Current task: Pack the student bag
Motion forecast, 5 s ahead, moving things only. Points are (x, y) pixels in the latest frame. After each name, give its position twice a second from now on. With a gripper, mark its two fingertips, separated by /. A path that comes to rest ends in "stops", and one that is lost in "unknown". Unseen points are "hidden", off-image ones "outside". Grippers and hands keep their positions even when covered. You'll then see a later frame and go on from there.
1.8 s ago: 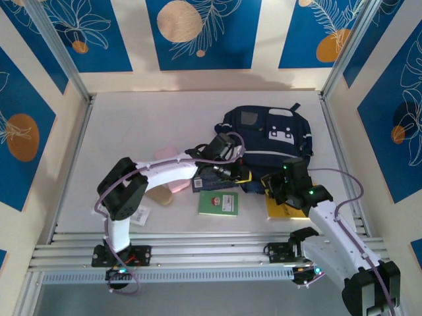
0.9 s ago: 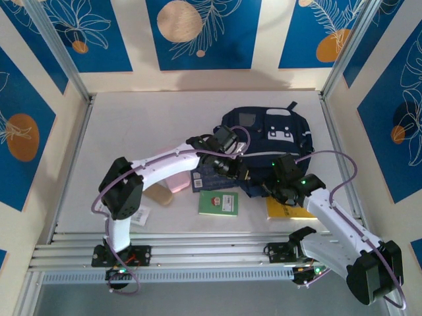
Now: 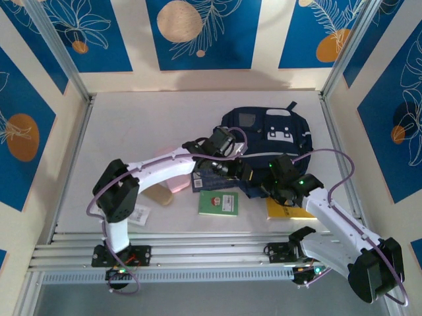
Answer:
robot's left gripper: (242, 177)/(250, 178) (244, 181)/(250, 181) (248, 184)/(248, 184) (246, 179)/(246, 179) (235, 164)/(235, 164) (239, 186)/(248, 186) (243, 190)/(251, 190) (248, 188)/(248, 188) (242, 176)/(242, 176) (241, 165)/(241, 165) (236, 165)/(236, 165)
robot's right gripper: (265, 186)/(267, 187) (265, 186)/(266, 187) (265, 187)/(266, 188) (263, 188)/(264, 189) (269, 191)/(270, 191) (268, 190)/(269, 191) (268, 190)/(269, 191) (271, 189)/(272, 190) (279, 181)/(280, 182) (283, 172)/(284, 173) (284, 172)/(285, 173)

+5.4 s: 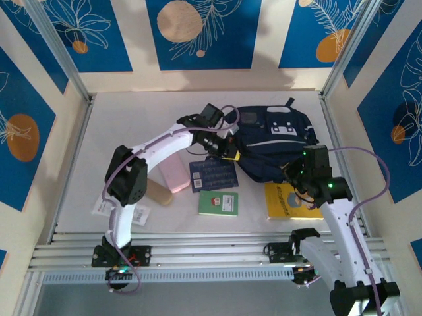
robot's left gripper: (235, 157)/(235, 157) (223, 153)/(223, 153) (235, 153)/(235, 153) (240, 156)/(240, 156) (239, 155)/(239, 155) (237, 152)/(237, 152) (234, 144)/(234, 144) (218, 132)/(218, 132) (225, 161)/(233, 157) (232, 156)/(235, 151) (235, 157)/(240, 150)
robot's right gripper: (288, 170)/(289, 171) (277, 165)/(287, 176) (259, 158)/(269, 168) (243, 162)/(254, 157) (246, 162)/(247, 161) (249, 160)/(249, 160) (252, 162)/(252, 161) (254, 166)/(254, 166) stops

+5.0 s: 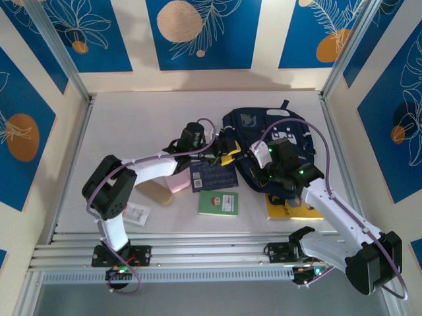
navy backpack: (268, 150) (268, 150) (269, 151) (269, 151) (269, 151) (269, 151) (268, 142) (242, 128) (205, 117) (192, 129) (189, 131)
robot's left gripper: (235, 157)/(240, 150) (240, 162)/(245, 154) (244, 159)/(247, 154) (245, 155)/(245, 155) (237, 148)/(237, 148) (232, 140)/(232, 140) (232, 124)/(232, 124) (232, 84)/(232, 84) (158, 92)/(158, 92) (150, 112)/(161, 104) (156, 166)/(170, 159)
robot's right gripper: (254, 168)/(254, 167) (254, 168)/(255, 168) (254, 169)/(255, 168) (255, 169)/(255, 169) (255, 168)/(255, 168) (255, 169)/(255, 169) (246, 167)/(258, 159) (266, 154)/(281, 150) (262, 156)/(276, 154) (251, 153)/(266, 153) (228, 170)/(243, 170)

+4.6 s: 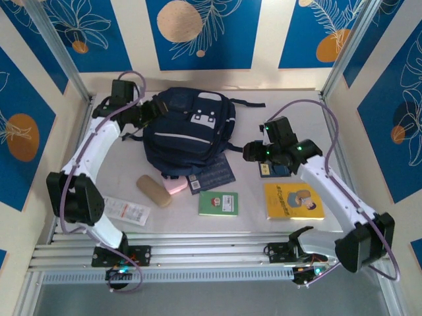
green book: (218, 203) (218, 203) (218, 203) (217, 204) (217, 201) (216, 173) (214, 180) (224, 167) (222, 162) (220, 158) (217, 156)
robot's left gripper: (152, 119)/(164, 111) (161, 173)/(174, 167) (189, 201)/(203, 200) (199, 206)/(208, 205) (199, 205)/(210, 204) (197, 165)/(210, 171) (200, 160)/(209, 173) (183, 156)/(198, 161) (205, 153)/(209, 152) (207, 153)/(208, 153) (205, 149)/(205, 149)
robot's right gripper: (248, 153)/(263, 154) (225, 172)/(240, 172) (237, 184)/(252, 190) (225, 202)/(235, 206) (233, 202)/(233, 202) (232, 172)/(232, 172) (233, 180)/(233, 180) (244, 169)/(244, 169) (242, 163)/(242, 163) (241, 161)/(245, 156) (235, 151)/(242, 149)

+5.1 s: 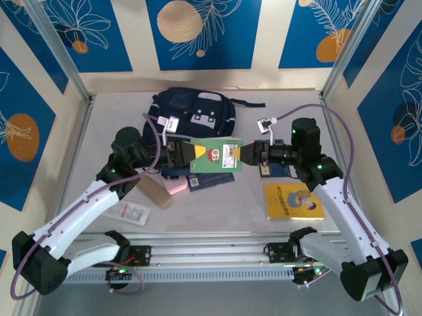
navy backpack: (189, 131) (189, 131) (189, 131) (189, 131) (189, 131) (191, 132) (203, 136) (214, 140) (220, 142) stops
green book: (216, 155) (216, 154) (218, 155) (245, 152) (247, 159) (251, 162) (268, 164) (286, 166) (297, 168) (296, 170) (293, 170)
robot's left gripper: (204, 149)/(204, 149) (202, 147)/(202, 148) (203, 147)/(204, 148) (178, 136)/(195, 139) (179, 143)/(189, 159) (175, 159)/(184, 171) (188, 145)/(188, 145) (223, 128)/(223, 128) (248, 152)/(262, 157) (233, 154)/(245, 166) (234, 155)/(238, 160)
robot's right gripper: (233, 153)/(239, 151) (221, 159)/(222, 158) (226, 156)/(226, 156) (251, 156)/(253, 156) (252, 161)/(254, 161) (252, 164)/(254, 164) (255, 165)/(257, 165) (287, 166)/(289, 167) (297, 170)/(300, 171) (295, 171)/(298, 173) (291, 170)/(294, 172)

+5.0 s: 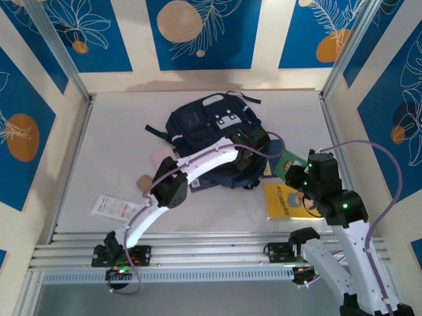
navy backpack: (218, 140) (217, 138) (216, 138) (216, 139) (215, 139) (214, 137) (212, 132) (208, 128) (203, 127) (177, 117) (160, 125)
green book: (293, 170) (284, 167) (264, 155) (252, 147) (249, 144) (245, 140) (228, 128) (208, 117) (207, 117) (182, 111) (164, 116)
robot's left gripper: (233, 155)/(238, 160) (233, 141)/(233, 141) (230, 132)/(230, 132) (220, 132)/(233, 142) (225, 145)/(237, 154) (230, 143)/(230, 143) (213, 109)/(213, 109) (201, 100)/(201, 100) (202, 100)/(202, 100) (158, 85)/(158, 85) (136, 100)/(137, 100)
robot's right gripper: (291, 170)/(294, 172) (285, 169)/(287, 170) (264, 158)/(265, 160) (248, 140)/(249, 143) (247, 139)/(248, 141) (247, 139)/(248, 141) (238, 132)/(239, 134) (207, 111)/(215, 124) (226, 120)/(239, 127) (245, 147)/(260, 153) (227, 152)/(242, 155)

